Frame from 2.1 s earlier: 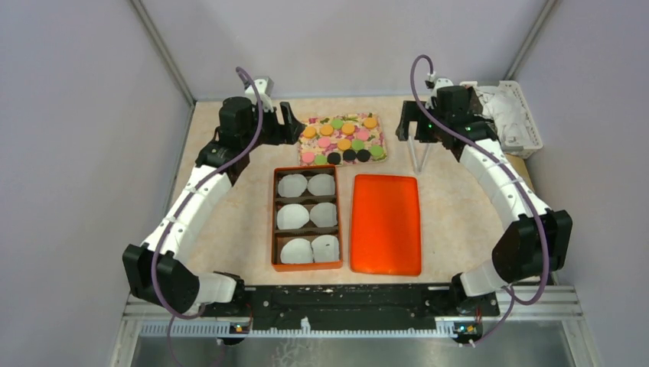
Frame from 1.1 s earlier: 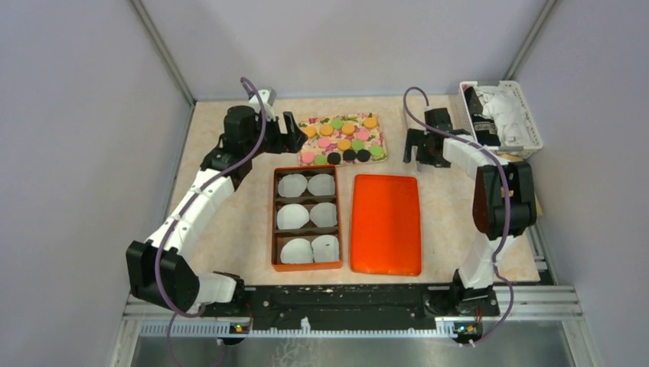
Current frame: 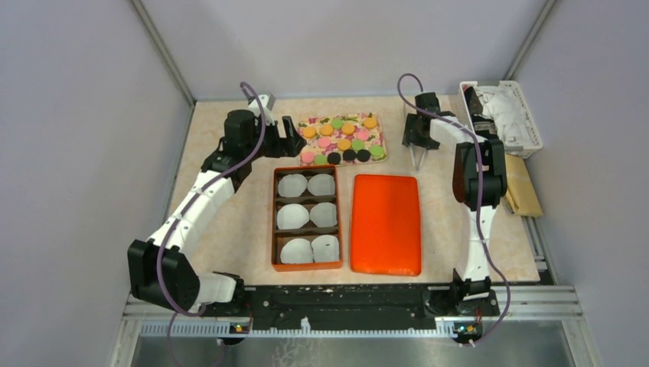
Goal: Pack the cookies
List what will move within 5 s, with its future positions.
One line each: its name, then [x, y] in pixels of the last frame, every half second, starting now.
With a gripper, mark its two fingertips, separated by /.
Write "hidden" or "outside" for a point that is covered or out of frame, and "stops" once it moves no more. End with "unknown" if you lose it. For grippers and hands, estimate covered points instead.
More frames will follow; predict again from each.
metal tongs: [419, 138] [420, 131] [420, 127] [413, 127] [393, 130] [377, 136] [370, 138] [363, 141] [360, 141] [353, 146] [334, 172]
orange cookie: [348, 129] [348, 129] [348, 129] [348, 129] [348, 129] [348, 129] [348, 127] [349, 126] [347, 126] [339, 130] [313, 156]
robot's left gripper: [282, 141]/[305, 141] [283, 141]/[306, 141] [284, 141]/[307, 141] [285, 140]/[307, 140] [282, 142]/[305, 141] [282, 146]/[304, 145] [280, 146]/[303, 144] [280, 146]/[303, 145] [280, 146]/[302, 145] [277, 147]/[298, 144] [254, 147]/[273, 138]
robot's right gripper: [408, 146]/[425, 149] [412, 148]/[422, 149] [413, 132]/[425, 134] [409, 138]/[418, 139] [385, 133]/[394, 133] [370, 146]/[377, 144] [364, 154]/[372, 153] [358, 147]/[368, 145] [359, 152]/[368, 151] [354, 142]/[363, 139] [332, 185]/[340, 179]

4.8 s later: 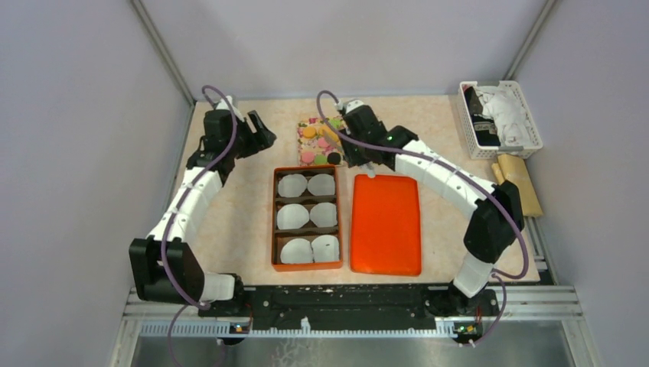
metal tongs: [348, 152] [320, 194] [317, 196] [314, 194] [316, 185] [327, 163] [338, 147] [336, 145] [334, 147] [334, 148] [337, 142]
orange cookie: [331, 135] [295, 179] [295, 182] stops
robot's left gripper: [256, 144]/[276, 137] [258, 156]/[276, 146] stops
robot's right gripper: [348, 159]/[357, 155] [322, 196]/[330, 190] [318, 203]/[326, 197] [311, 198]/[320, 191] [310, 195]/[320, 187] [332, 167]/[342, 162] [344, 158]/[352, 154] [337, 153]/[346, 150] [333, 155]/[342, 152] [332, 154]/[340, 151] [335, 148]/[343, 145]

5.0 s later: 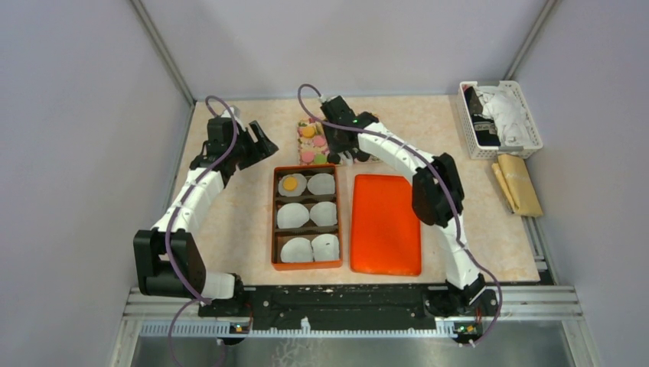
metal tongs: [337, 142] [343, 142] [346, 193] [345, 197] [347, 188] [358, 166] [352, 158] [351, 161] [351, 159] [353, 157] [353, 154]
orange cookie: hidden [327, 124] [325, 174] [326, 181] stops
robot's right gripper: [334, 149]/[343, 147] [342, 148]/[351, 145] [344, 198]/[352, 192] [343, 199]/[354, 193] [343, 196]/[353, 190] [357, 166]/[366, 163] [353, 163]/[362, 160] [351, 167]/[360, 164] [350, 165]/[360, 162] [353, 164]/[363, 161] [354, 160]/[362, 157]

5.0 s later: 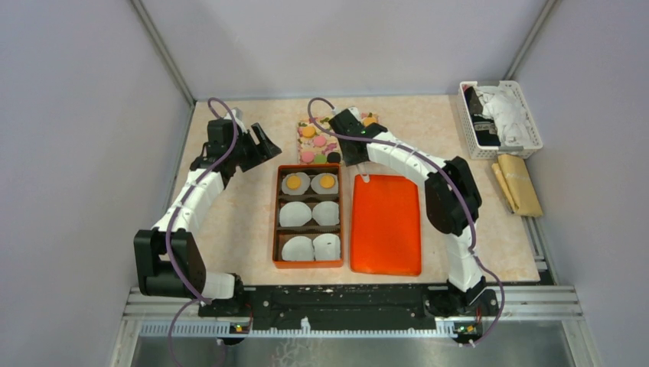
metal tongs: [353, 154] [353, 154] [350, 151] [347, 147] [340, 152] [328, 187] [322, 212] [320, 222] [323, 215] [341, 191] [374, 156]
orange cookie: hidden hidden hidden hidden [325, 131] [306, 167] [297, 196] [294, 210] stops
robot's right gripper: [354, 160]/[363, 157] [354, 161]/[365, 158] [350, 161]/[359, 158] [345, 163]/[354, 160] [340, 154]/[350, 151] [323, 198]/[332, 192] [322, 222]/[330, 215] [319, 230]/[327, 222] [319, 227]/[328, 219] [342, 186]/[353, 181] [370, 162]/[383, 159]

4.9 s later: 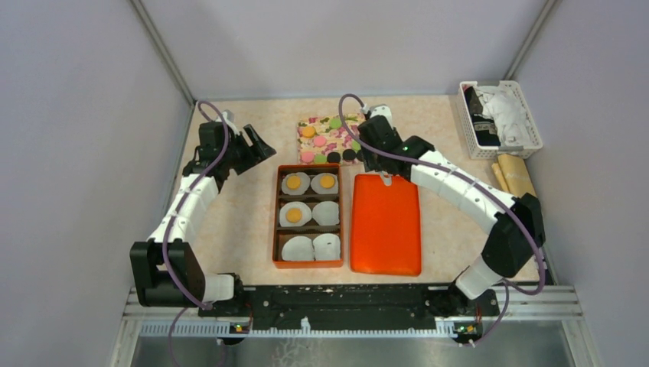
metal tongs: [374, 157] [372, 152] [367, 148] [364, 148] [360, 153] [355, 158] [358, 162] [360, 156] [360, 151] [360, 146] [346, 178]
green cookie: [357, 145] [358, 140] [352, 137] [350, 136] [346, 138] [346, 138] [346, 138] hidden hidden [346, 125] [323, 157]
robot's right gripper: [371, 161]/[384, 158] [370, 160]/[382, 158] [362, 155]/[374, 153] [358, 156]/[370, 155] [357, 161]/[368, 158] [354, 164]/[365, 162] [355, 169]/[366, 167] [352, 163]/[363, 161] [355, 161]/[363, 159] [355, 148]/[364, 146] [344, 183]/[352, 179]

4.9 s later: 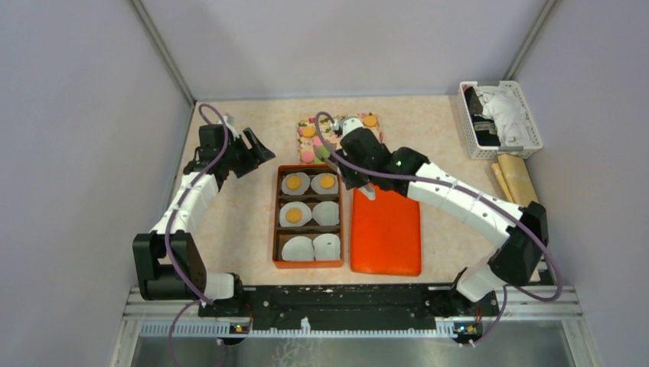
metal tongs: [346, 173] [350, 212] [351, 230] [351, 227] [360, 195] [341, 161] [332, 156] [330, 155] [329, 152] [332, 145] [334, 166]
green cookie: [322, 152] [325, 193] [327, 212] stops
pink cookie: [319, 141] [319, 141] [319, 141] [319, 141] [319, 141] [319, 141] hidden hidden hidden [315, 127] [311, 146]
robot's right gripper: [345, 176]/[354, 172] [352, 222]/[360, 216] [351, 233]/[360, 227] [350, 230]/[360, 223] [353, 191]/[364, 187] [339, 163]/[349, 159] [331, 166]/[340, 161] [327, 162]/[337, 158] [329, 162]/[337, 158] [332, 150]/[341, 147] [329, 181]/[337, 175]

